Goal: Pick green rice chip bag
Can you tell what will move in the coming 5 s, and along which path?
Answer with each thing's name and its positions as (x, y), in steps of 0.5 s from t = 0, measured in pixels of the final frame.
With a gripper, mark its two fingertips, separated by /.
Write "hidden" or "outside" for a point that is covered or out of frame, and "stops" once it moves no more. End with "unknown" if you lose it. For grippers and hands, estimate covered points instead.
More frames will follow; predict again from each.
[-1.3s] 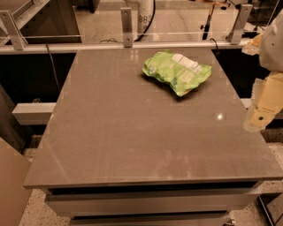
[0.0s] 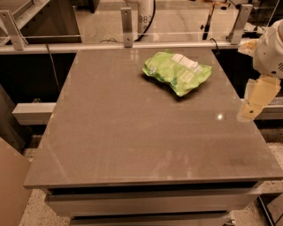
green rice chip bag: (177, 72) (177, 72) (177, 72) (177, 72) (177, 72) (176, 72) (175, 70) (173, 70) (170, 70) (170, 68) (169, 61)
robot gripper: (242, 118)/(240, 49) (230, 109)/(234, 46) (218, 101)/(227, 45) (212, 94)/(221, 45) (205, 93)/(214, 47) (195, 92)/(203, 51) (186, 89)/(193, 53) (178, 82)/(183, 56) (174, 70)/(176, 55) (173, 57)/(174, 51) (172, 50)/(173, 46)

